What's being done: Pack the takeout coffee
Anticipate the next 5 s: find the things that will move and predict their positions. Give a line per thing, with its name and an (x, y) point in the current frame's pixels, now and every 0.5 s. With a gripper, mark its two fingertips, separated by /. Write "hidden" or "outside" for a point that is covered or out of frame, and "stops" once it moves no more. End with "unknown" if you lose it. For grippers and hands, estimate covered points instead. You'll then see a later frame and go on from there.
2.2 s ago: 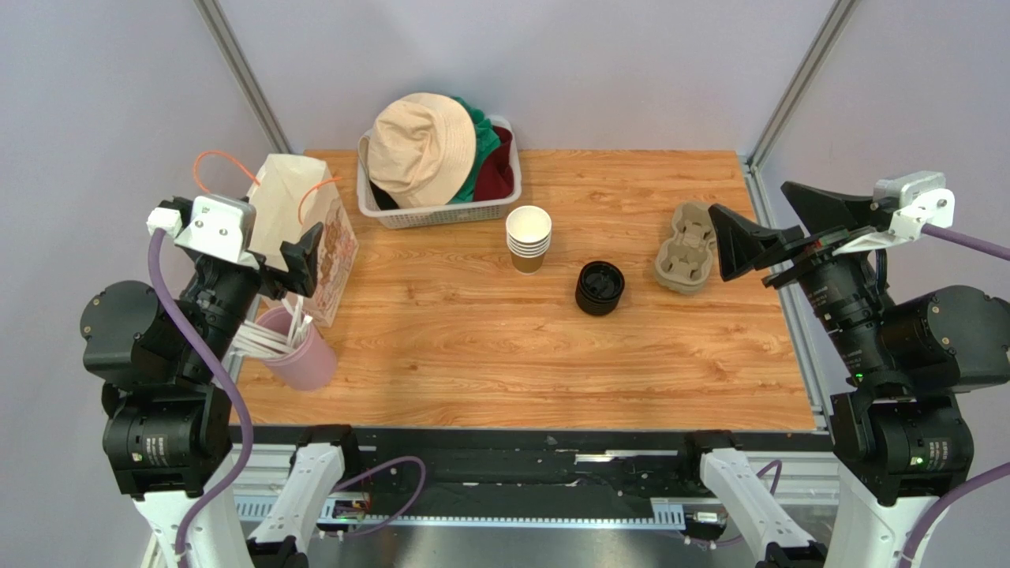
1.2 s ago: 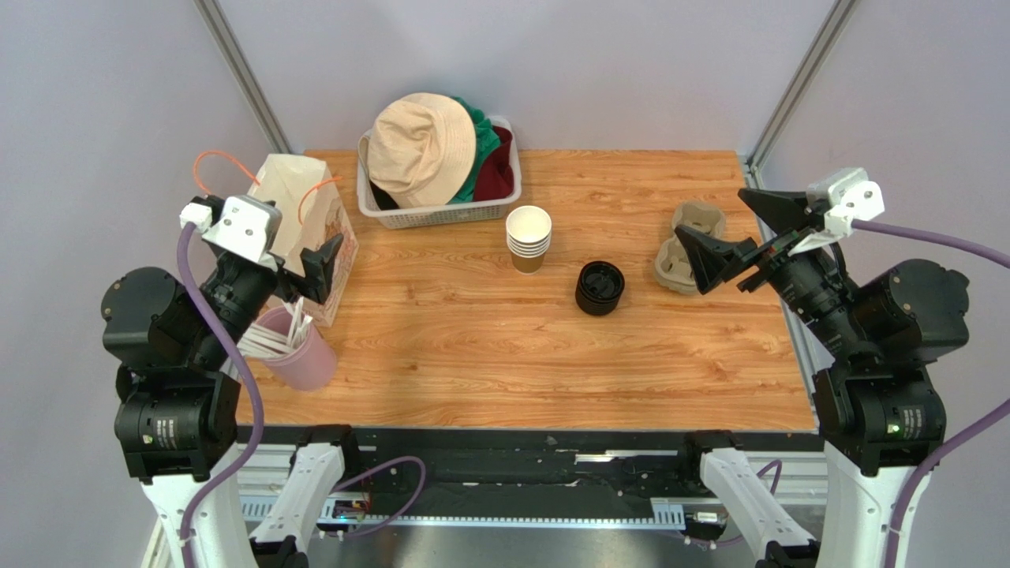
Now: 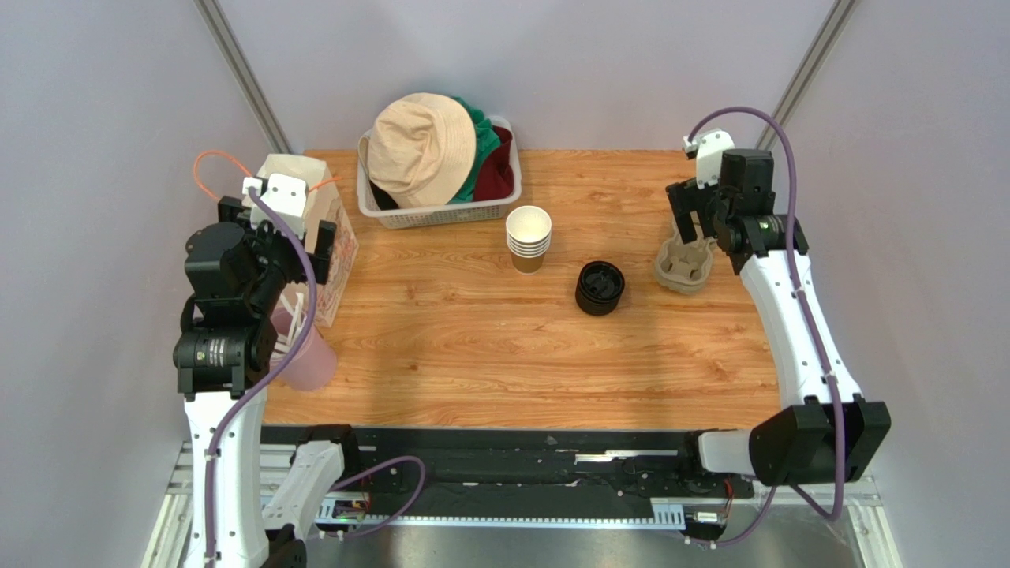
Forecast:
robot's left gripper: (262, 222)/(321, 236) (279, 233)/(336, 250) (291, 238)/(346, 257) (296, 240)/(349, 260) (298, 241)/(351, 261) stops
robot's right gripper: (691, 222)/(740, 205) (690, 222)/(730, 195) (680, 253)/(707, 227) (680, 251)/(706, 229) (678, 250)/(702, 232) (677, 255)/(696, 240) (683, 252)/(695, 242) (687, 241)/(700, 231) (694, 232)/(710, 226) (692, 233)/(713, 230) (691, 236)/(715, 233)

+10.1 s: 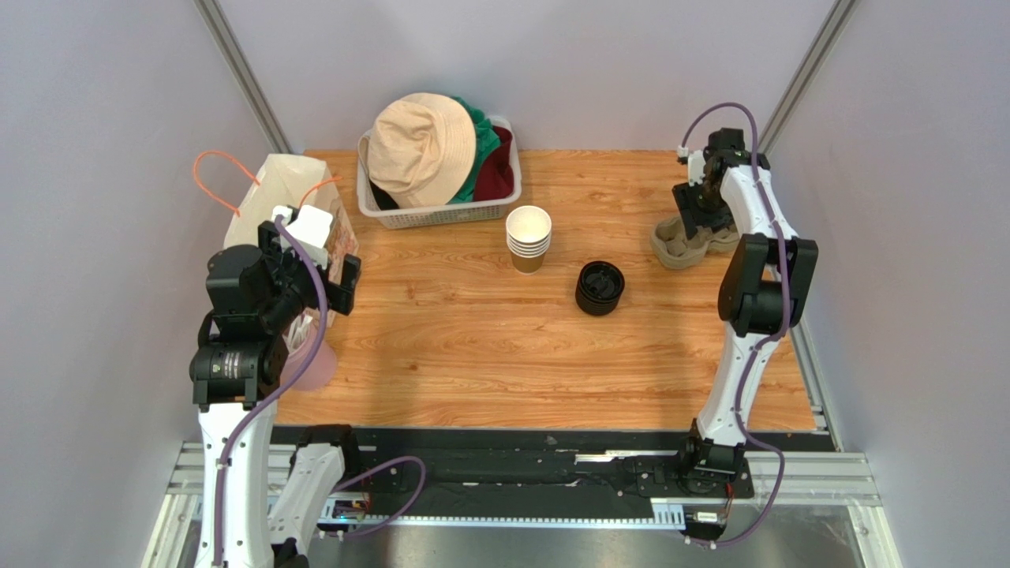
single pulp cup carrier: (701, 234) (700, 234) (699, 232) (698, 225) (695, 217) (689, 224) (687, 229) (686, 232) (686, 232) (686, 230) (684, 215)
robot's left gripper: (308, 249)/(358, 269) (308, 249)/(358, 269) (308, 248)/(359, 268) (308, 248)/(359, 268) (308, 249)/(359, 268) (308, 248)/(359, 268) (308, 248)/(359, 268) (309, 248)/(359, 268) (309, 248)/(359, 268) (309, 249)/(359, 268) (263, 207)/(321, 229)
robot's right gripper: (691, 237)/(715, 231) (698, 235)/(709, 233) (699, 235)/(708, 233) (704, 226)/(712, 224) (696, 218)/(704, 216) (689, 227)/(696, 225) (685, 236)/(698, 232) (679, 238)/(704, 230) (676, 240)/(699, 233) (679, 239)/(693, 235) (681, 220)/(694, 216)

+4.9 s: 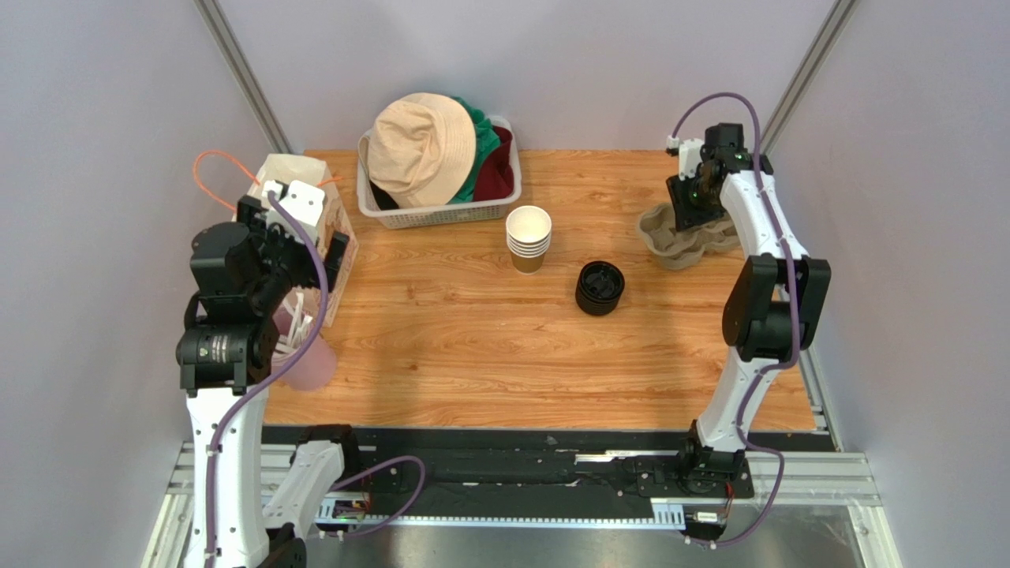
printed paper bag with orange handles: (301, 240) (301, 240) (310, 244) (345, 263) (397, 291) (433, 302) (431, 299) (413, 297) (402, 301) stops
single pulp cup carrier: (685, 224) (679, 205) (672, 202) (669, 202) (667, 202) (660, 202) (652, 201) (636, 202) stops
robot's left gripper: (280, 224)/(335, 245) (262, 175)/(314, 200) (312, 189)/(312, 190) (333, 199)/(333, 199) (414, 253)/(414, 253) (438, 249)/(454, 274) (392, 206)/(430, 255) (402, 217)/(439, 256) (319, 168)/(362, 184) (339, 184)/(371, 197) (328, 188)/(357, 199)
robot's right gripper: (680, 228)/(693, 224) (673, 206)/(686, 202) (665, 206)/(678, 202) (664, 207)/(676, 202) (664, 207)/(676, 202) (657, 205)/(670, 200) (639, 205)/(651, 200) (631, 205)/(643, 199) stops

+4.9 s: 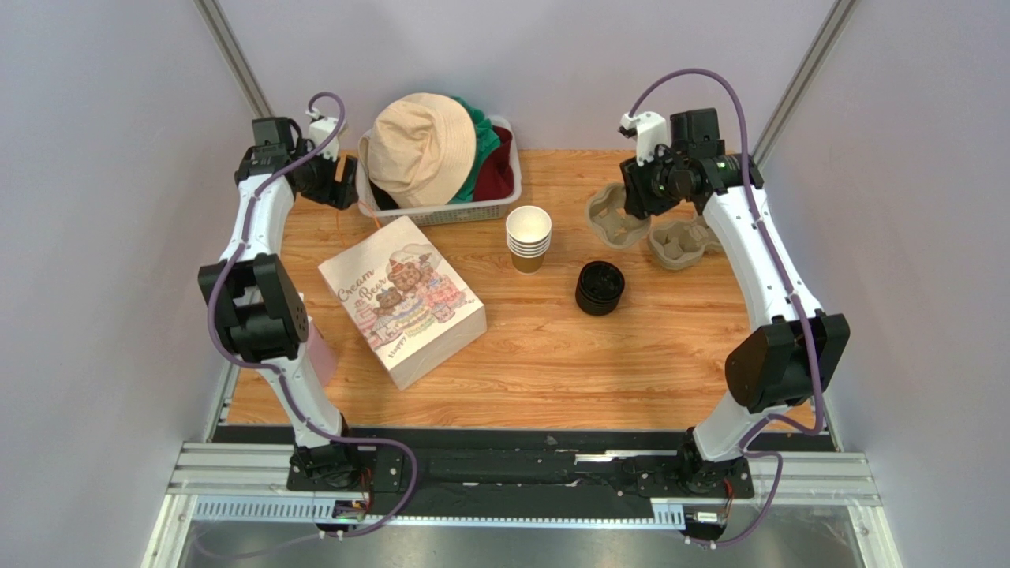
printed paper bag with orange handles: (402, 301) (402, 301) (402, 301) (405, 300) (417, 298) (454, 300) (460, 302) (445, 276) (445, 283) (462, 296) (472, 310)
single pulp cup carrier: (633, 205) (628, 207) (624, 209) (621, 210) (620, 211) (620, 211) (620, 211) (620, 211) (620, 211) (620, 211) (609, 195)
robot's left gripper: (327, 186)/(357, 198) (325, 192)/(347, 200) (331, 196)/(348, 205) (344, 209)/(344, 209) (372, 191)/(372, 191) (430, 205)/(430, 205) (436, 213)/(436, 213) (418, 196)/(418, 196) (440, 210)/(442, 212) (446, 207)/(470, 246) (414, 180)/(452, 228)
robot's right gripper: (629, 209)/(641, 202) (624, 210)/(636, 203) (620, 211)/(632, 204) (616, 213)/(628, 206) (616, 213)/(628, 206) (618, 213)/(630, 205) (618, 213)/(630, 205) (619, 213)/(630, 205) (619, 213)/(630, 205) (620, 212)/(632, 205) (608, 193)/(620, 184)

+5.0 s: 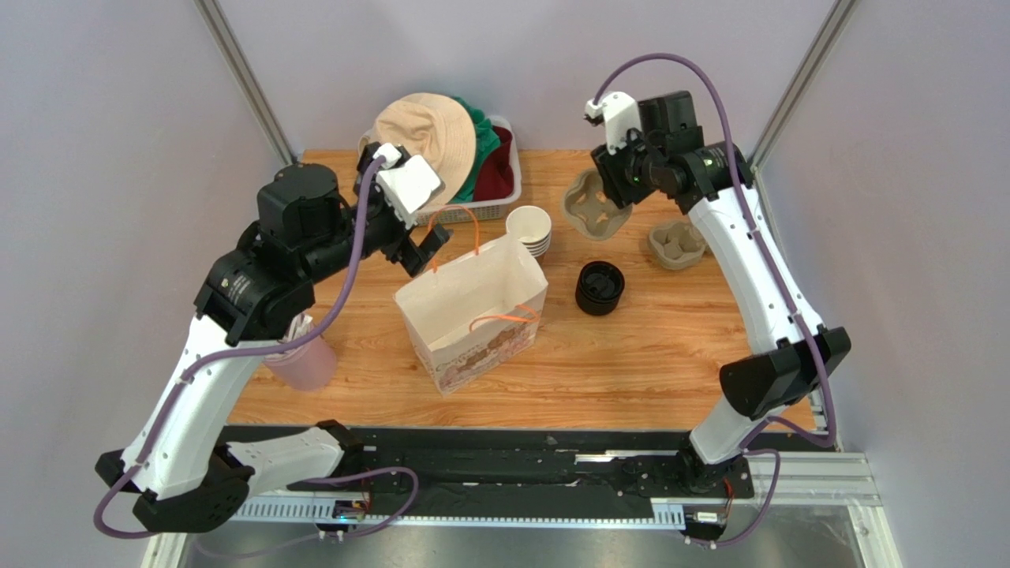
printed paper bag with orange handles: (472, 311) (469, 305) (469, 305) (469, 305) (469, 304) (470, 303) (470, 303) (469, 303) (468, 301) (458, 296) (439, 286)
single pulp cup carrier: (609, 194) (551, 196) (503, 243) (465, 270) (457, 287) (455, 301) (463, 291) (463, 287) (462, 287) (462, 283) (461, 277)
robot's left gripper: (414, 179)/(452, 228) (411, 162)/(448, 201) (428, 176)/(453, 211) (436, 200)/(451, 221) (435, 203)/(443, 211) (434, 201)/(434, 201) (431, 200)/(431, 200) (425, 189)/(450, 210) (443, 196)/(445, 199) (434, 193)/(434, 193) (441, 209)/(441, 209)
robot's right gripper: (608, 193)/(620, 184) (549, 184)/(562, 171) (501, 237)/(511, 224) (455, 271)/(465, 260) (455, 278)/(466, 269) (449, 298)/(459, 285) (460, 290)/(470, 279) (462, 286)/(472, 276) (460, 290)/(469, 280) (458, 282)/(469, 272) (456, 269)/(466, 258)

